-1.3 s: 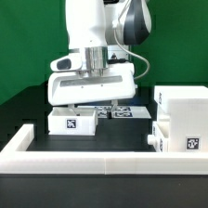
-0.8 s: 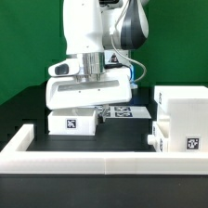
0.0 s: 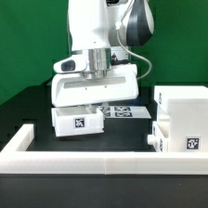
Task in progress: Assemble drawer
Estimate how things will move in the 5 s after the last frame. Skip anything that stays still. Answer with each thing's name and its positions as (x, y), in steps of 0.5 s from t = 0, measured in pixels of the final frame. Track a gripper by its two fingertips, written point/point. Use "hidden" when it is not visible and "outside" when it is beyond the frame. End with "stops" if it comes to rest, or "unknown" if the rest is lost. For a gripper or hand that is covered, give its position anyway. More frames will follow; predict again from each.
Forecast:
small white drawer with knob: (78, 121) (102, 114) (97, 117) (110, 116) (122, 116) (130, 117) (138, 119) (143, 119) (144, 120) (144, 120) (146, 120)
gripper: (100, 120)/(101, 120) (118, 112)/(120, 111) (107, 113)/(108, 112) (104, 114)/(105, 113) (107, 115)/(107, 114) (119, 117)/(119, 117) (126, 118)/(126, 117) (132, 118)/(132, 117) (133, 118)/(133, 117) (132, 118)/(132, 117) (131, 119)/(130, 118)

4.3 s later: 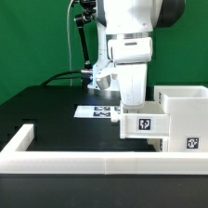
small white drawer with knob: (144, 120) (145, 120) (147, 120) (149, 120) (149, 120) (149, 120) (149, 120) (149, 120) (157, 120) (168, 120) (181, 120)
gripper: (132, 118)/(132, 117) (131, 119)/(131, 118) (136, 118)/(135, 117) (140, 118)/(140, 117) (138, 119)/(138, 116) (134, 99)/(134, 92) (111, 92)/(112, 84) (105, 111)/(107, 100) (129, 124)/(127, 111) (140, 124)/(136, 111) (157, 123)/(151, 110)

